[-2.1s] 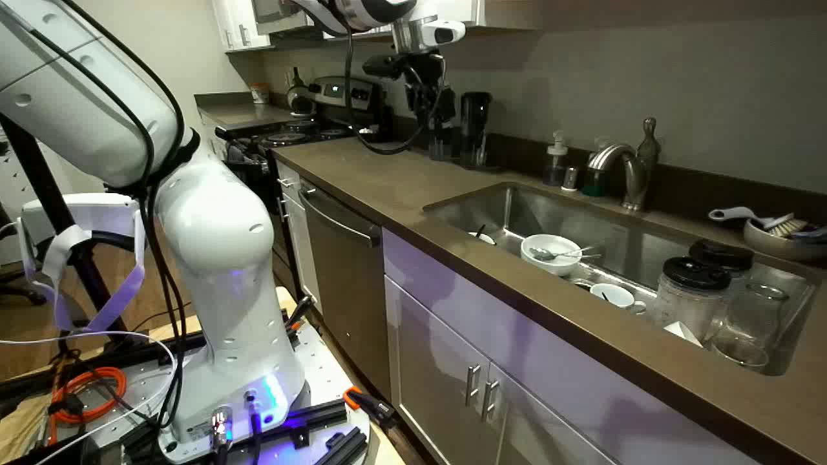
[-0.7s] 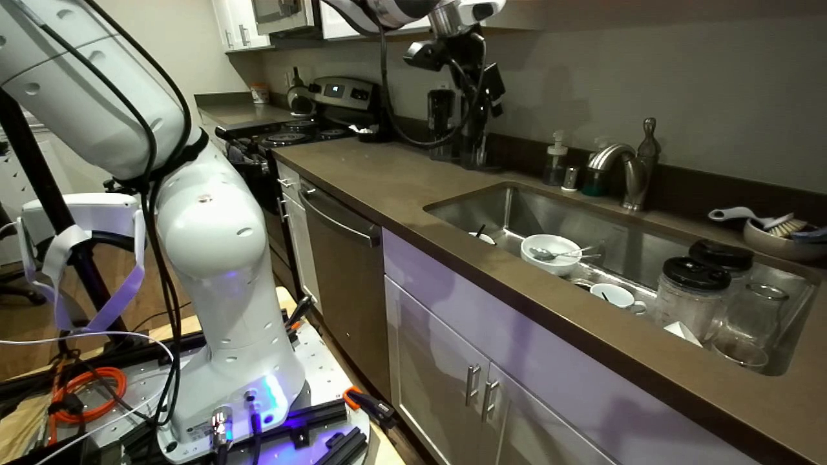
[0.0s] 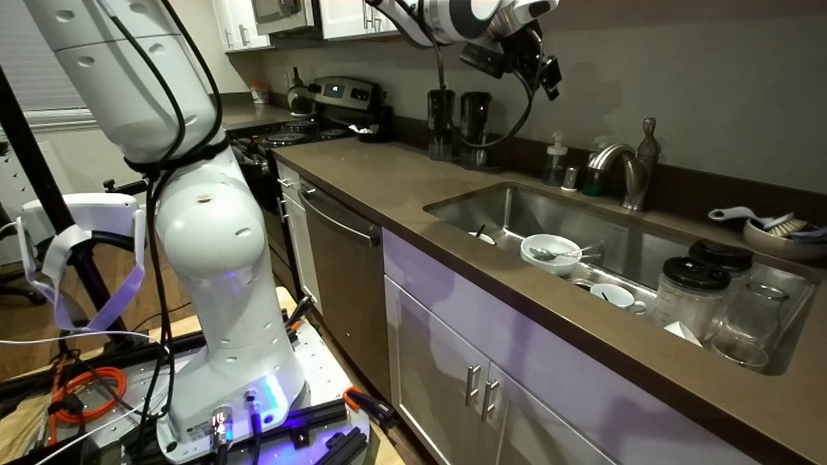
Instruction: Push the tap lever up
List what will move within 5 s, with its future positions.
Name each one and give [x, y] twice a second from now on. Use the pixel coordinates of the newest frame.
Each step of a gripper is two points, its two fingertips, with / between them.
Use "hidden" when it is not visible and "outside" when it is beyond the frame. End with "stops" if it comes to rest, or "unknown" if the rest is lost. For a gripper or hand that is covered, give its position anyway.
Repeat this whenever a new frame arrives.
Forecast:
gripper: [554, 97]/[537, 90] [572, 96]/[548, 85] [579, 94]/[553, 82] [617, 99]/[585, 89] [636, 86]/[614, 82] [619, 99]/[614, 98] [623, 115]/[622, 115] [630, 117]/[629, 117] [628, 126]/[627, 125] [637, 127]/[636, 127] [641, 133]/[640, 133]

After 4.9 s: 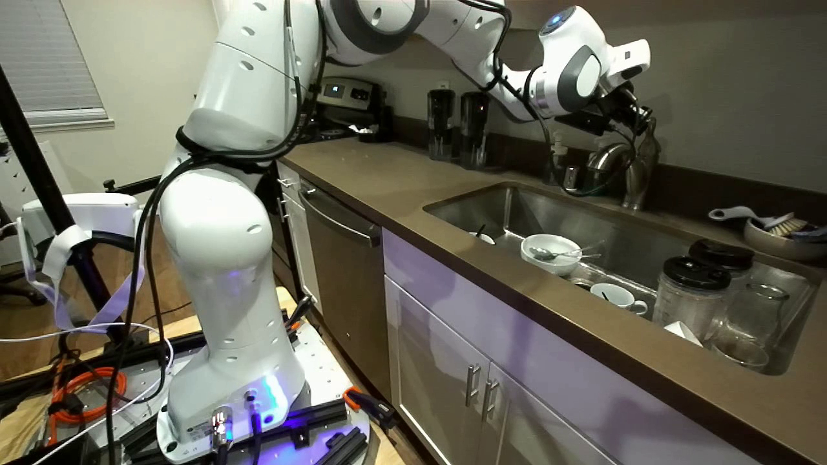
gripper: [641, 132]/[640, 132] [643, 135]/[642, 135] [644, 135]/[643, 135] [646, 134]/[645, 134] [679, 104]/[678, 103] [695, 90]/[694, 89] [699, 88]/[698, 88] [707, 86]/[705, 86] [696, 92]/[695, 92] [684, 90]/[682, 89] [672, 93]/[671, 92]

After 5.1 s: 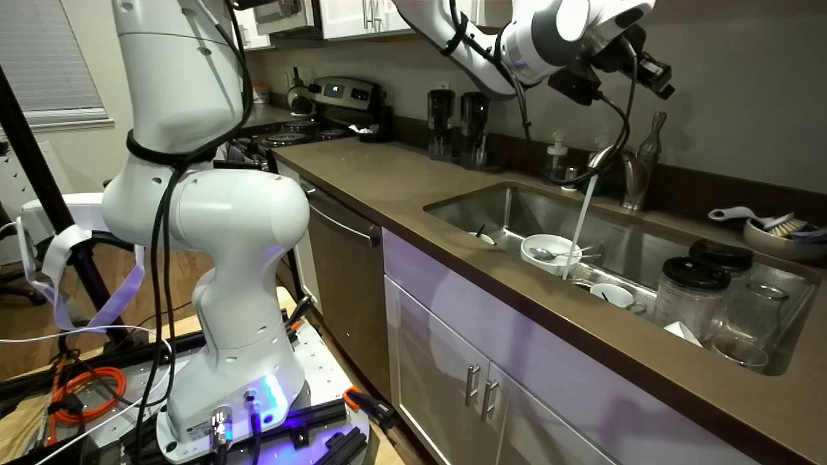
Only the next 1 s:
gripper: [669, 94]/[668, 94] [640, 105]/[639, 104] [614, 89]/[613, 89]

